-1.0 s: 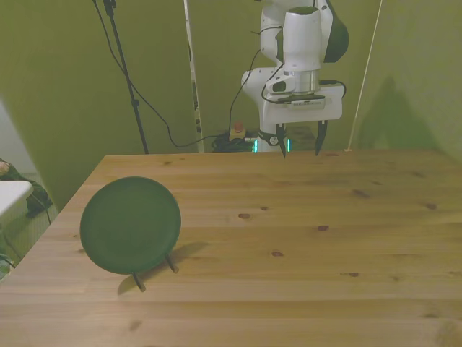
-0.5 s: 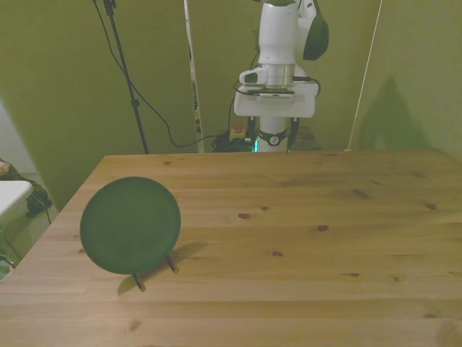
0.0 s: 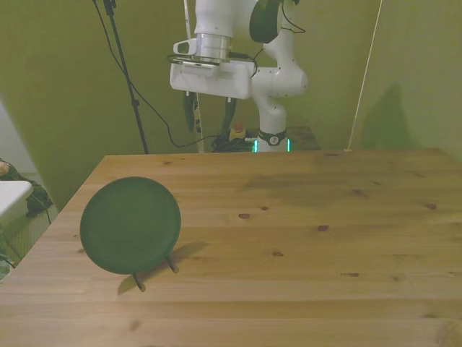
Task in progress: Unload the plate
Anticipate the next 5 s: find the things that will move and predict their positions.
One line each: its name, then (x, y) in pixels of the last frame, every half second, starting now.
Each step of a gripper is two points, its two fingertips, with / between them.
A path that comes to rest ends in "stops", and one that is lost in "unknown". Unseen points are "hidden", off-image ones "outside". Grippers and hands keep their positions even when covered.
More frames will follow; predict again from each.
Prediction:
green plate: (131, 226) (131, 226) (131, 226) (131, 226) (131, 226) (131, 226) (131, 226) (131, 226) (129, 222) (134, 210) (145, 194)
gripper: (195, 129)/(224, 135) (157, 128)/(185, 135) (120, 137)/(145, 147) (102, 149)/(122, 163) (107, 172)/(126, 192) (115, 180)/(135, 201) (115, 180)/(134, 200) (116, 183)/(129, 197) (117, 186)/(119, 189) (114, 181)/(114, 182) (105, 156)/(106, 156)

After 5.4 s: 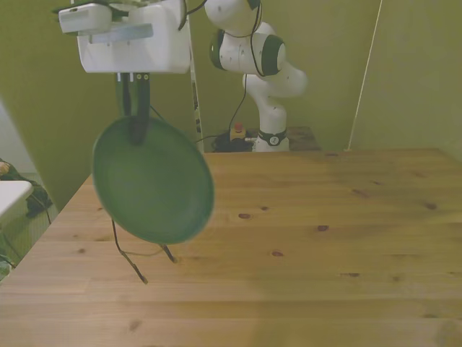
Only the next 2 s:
green plate: (153, 180) (204, 232) (255, 283) (247, 297) (249, 302)
gripper: (137, 140)/(137, 140) (202, 195)/(203, 195) (220, 255)/(221, 255) (210, 273)/(211, 273) (207, 279)/(207, 279)

